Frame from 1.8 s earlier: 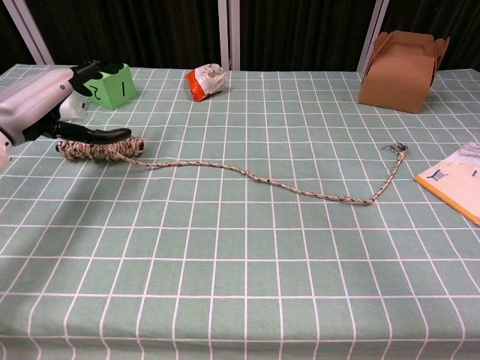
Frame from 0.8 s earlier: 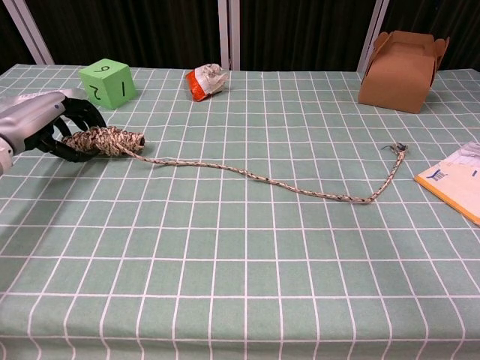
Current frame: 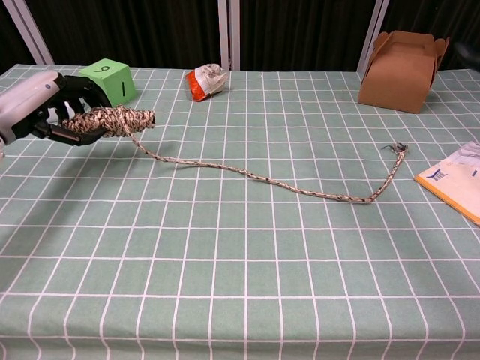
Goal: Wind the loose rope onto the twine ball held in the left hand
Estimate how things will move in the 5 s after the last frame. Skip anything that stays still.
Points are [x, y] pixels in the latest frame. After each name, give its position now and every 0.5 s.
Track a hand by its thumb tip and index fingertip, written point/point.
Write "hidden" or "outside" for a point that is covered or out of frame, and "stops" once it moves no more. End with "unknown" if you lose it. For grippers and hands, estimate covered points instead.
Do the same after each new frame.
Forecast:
speckled twine ball with rope tail: [110, 122] [113, 115] [116, 117] [115, 119] [115, 120] [115, 122] [114, 122] [114, 118] [134, 114] [211, 115] [256, 142]
left robot hand: [103, 130]/[110, 109] [108, 124]/[116, 101] [112, 127]/[120, 104] [112, 129]/[119, 105] [112, 129]/[119, 106] [112, 131]/[120, 108] [111, 131]/[118, 108] [111, 128]/[118, 105] [130, 123]/[138, 99] [204, 125]/[217, 97] [251, 150]/[262, 125]
right robot hand: outside [439, 133]/[408, 102] [420, 156]/[395, 136] [410, 160]/[399, 148] [404, 160]/[400, 151] [404, 159]/[408, 153] [403, 154]/[410, 148] [404, 128]/[413, 123] [394, 90]/[403, 84] [349, 56]/[355, 47] outside

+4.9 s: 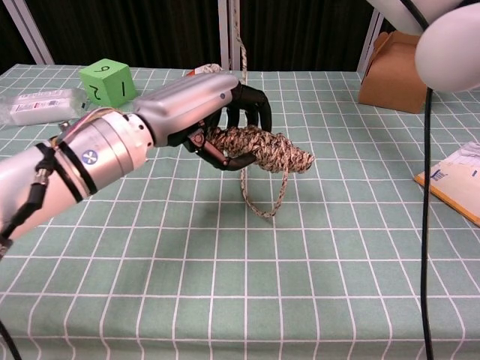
speckled twine ball with rope tail: [259, 148] [245, 116] [201, 92] [178, 84] [151, 70] [125, 49] [126, 13] [173, 17] [252, 61] [255, 74] [223, 68]
left robot hand: [254, 157]/[267, 130] [239, 124]/[243, 101] [196, 103]/[196, 79] [174, 95]/[171, 70] [151, 79]/[142, 56] [125, 54]/[113, 37] [115, 14]/[105, 4] [152, 21]/[152, 9] [238, 68]/[243, 40] [247, 83]/[249, 57] [221, 78]/[215, 54]

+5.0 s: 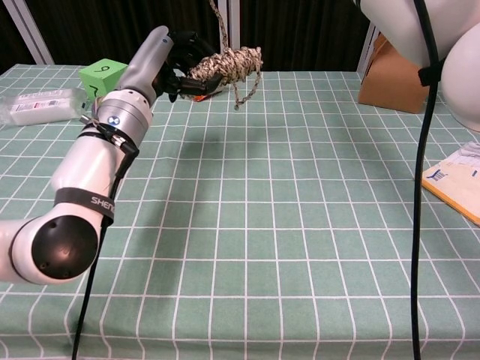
speckled twine ball with rope tail: [223, 68] [201, 59] [173, 29] [136, 8] [142, 2] [191, 31] [247, 79] [250, 90] [245, 84] [220, 52] [187, 12]
left robot hand: [221, 78]/[215, 54] [200, 68]/[192, 45] [171, 38]/[159, 15] [128, 11]/[118, 1] [134, 1]/[126, 0] [184, 32]/[180, 23] [240, 87]/[242, 61] [246, 99]/[246, 73] [243, 92]/[239, 68] [219, 59]/[210, 37] [186, 12]/[169, 1]
right robot hand: outside outside outside [398, 52]/[409, 49] [375, 59]/[385, 54] outside outside outside outside [201, 0]/[206, 0] [271, 14]/[279, 11]

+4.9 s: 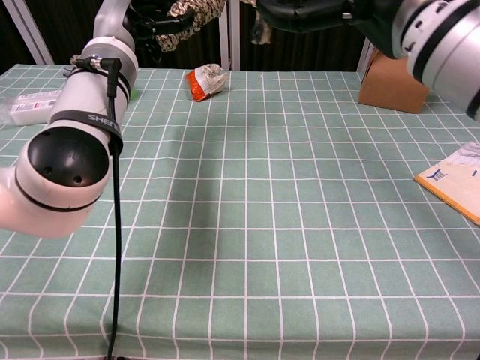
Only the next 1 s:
speckled twine ball with rope tail: [192, 15] [169, 2] hidden
left robot hand: [192, 15]/[174, 2] [160, 2]/[150, 0] outside
right robot hand: [259, 4]/[266, 2] [320, 54]/[332, 49] [329, 70]/[340, 65]

